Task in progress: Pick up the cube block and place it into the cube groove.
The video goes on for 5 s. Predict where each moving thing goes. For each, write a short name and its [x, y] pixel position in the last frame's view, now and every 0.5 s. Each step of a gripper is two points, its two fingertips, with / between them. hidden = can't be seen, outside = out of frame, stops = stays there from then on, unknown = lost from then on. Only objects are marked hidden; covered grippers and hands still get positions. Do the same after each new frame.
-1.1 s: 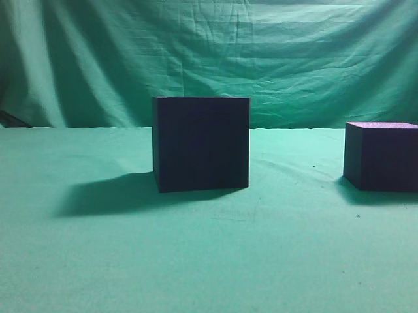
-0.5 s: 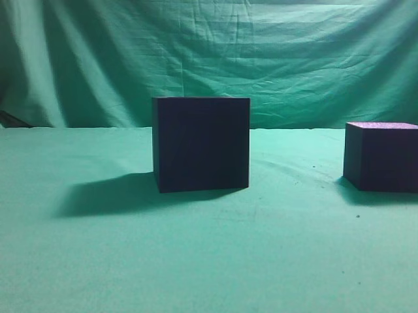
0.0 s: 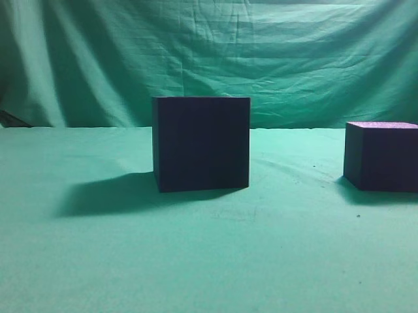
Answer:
small purple cube: [387, 156] [387, 156] [387, 156] [387, 156] [386, 156] [330, 118] [224, 45] [201, 59] [208, 72] hidden hidden
black two-finger gripper: outside outside outside outside [351, 133]/[416, 130] [292, 115]/[361, 112] [187, 38]/[258, 39] [166, 55]/[232, 56] [174, 69]/[237, 69] outside outside

